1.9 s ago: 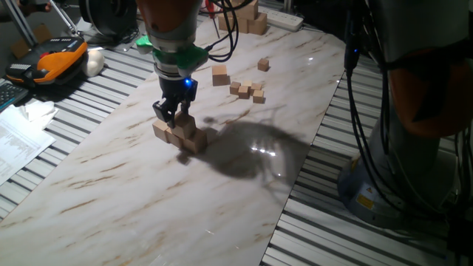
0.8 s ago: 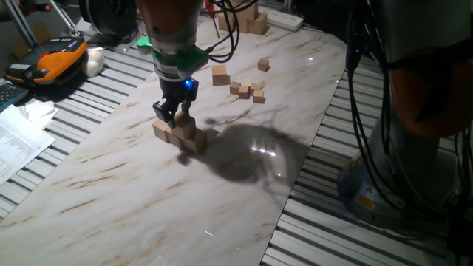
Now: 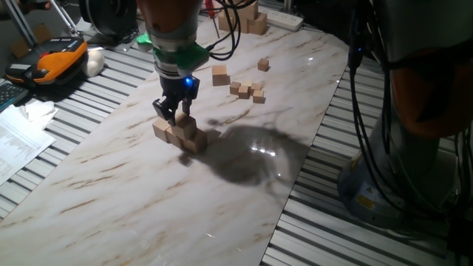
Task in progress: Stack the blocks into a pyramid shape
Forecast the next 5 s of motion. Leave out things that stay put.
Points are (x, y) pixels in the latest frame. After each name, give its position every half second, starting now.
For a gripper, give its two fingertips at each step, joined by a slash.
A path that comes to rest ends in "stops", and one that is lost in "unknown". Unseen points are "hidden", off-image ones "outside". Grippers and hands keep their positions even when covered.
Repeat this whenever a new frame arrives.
gripper: (172, 122)/(185, 113) (172, 115)/(185, 106) (177, 97)/(181, 94) (185, 88)/(185, 88) (189, 86)/(189, 86) (191, 86)/(191, 86) (191, 86)/(191, 86) (191, 86)/(193, 84) (193, 81)/(201, 74) (199, 74)/(213, 63) (208, 70)/(223, 61)

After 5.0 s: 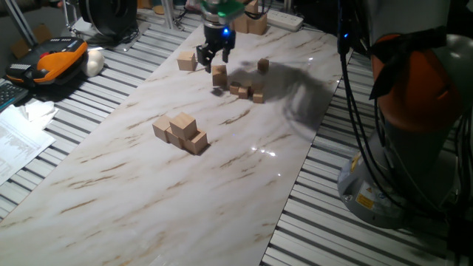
large wooden cube: (220, 75) (220, 75) (219, 75) (219, 74) (219, 73) (219, 73) (219, 72) (219, 70) (212, 64) (198, 58) (193, 62)
gripper: (208, 70)/(223, 61) (213, 73)/(230, 65) (213, 72)/(231, 66) (209, 68)/(234, 63) (207, 68)/(233, 64) (208, 72)/(232, 68) (211, 75)/(230, 72) (214, 73)/(227, 70) (205, 67)/(218, 64) (190, 61)/(203, 57) (181, 69)/(194, 63)

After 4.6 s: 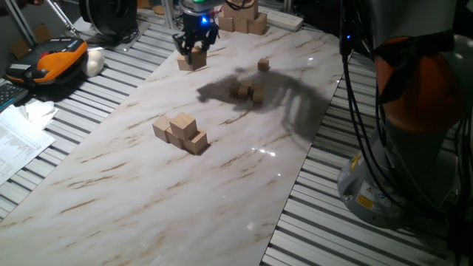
large wooden cube: (198, 58) (192, 63) (185, 69) (180, 73) (173, 77) (164, 87) (160, 106) (162, 112) (165, 116) (167, 118) (169, 119)
gripper: (188, 61)/(201, 56) (180, 71)/(193, 66) (177, 75)/(189, 69) (177, 76)/(188, 69) (169, 78)/(180, 71) (158, 90)/(171, 82) (153, 111)/(166, 103) (156, 115)/(168, 107) (160, 119)/(172, 110) (162, 122)/(173, 113) (164, 123)/(176, 115)

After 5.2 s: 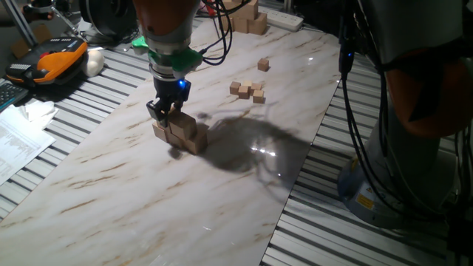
gripper: (164, 123)/(176, 115) (163, 123)/(176, 114) (163, 123)/(176, 114) (161, 118)/(176, 108) (158, 106)/(175, 97) (158, 89)/(174, 84) (157, 80)/(178, 74) (162, 72)/(184, 66) (167, 73)/(179, 69) (171, 72)/(176, 71) (167, 70)/(180, 68)

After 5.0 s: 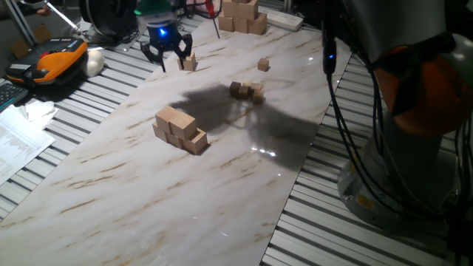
gripper: (167, 70)/(180, 68) (161, 57)/(182, 55) (162, 49)/(183, 47) (168, 45)/(188, 43) (172, 45)/(192, 43) (172, 49)/(192, 48) (171, 51)/(196, 50) (173, 53)/(197, 53) (174, 57)/(198, 56) (183, 59)/(198, 57) (183, 54)/(197, 53)

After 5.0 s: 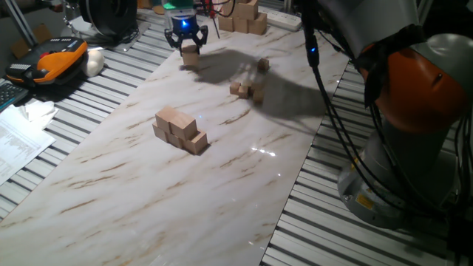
large wooden cube: (191, 55) (185, 56) (178, 57) (171, 58) (171, 59) (169, 60) (166, 68) (164, 80) (164, 89) (164, 97) (165, 106)
gripper: (183, 54)/(197, 53) (177, 51)/(191, 49) (171, 53)/(186, 49) (163, 57)/(178, 52) (162, 59)/(176, 53) (163, 59)/(175, 53) (159, 66)/(172, 60) (156, 79)/(171, 72) (151, 94)/(167, 87) (151, 104)/(165, 95) (156, 109)/(169, 99)

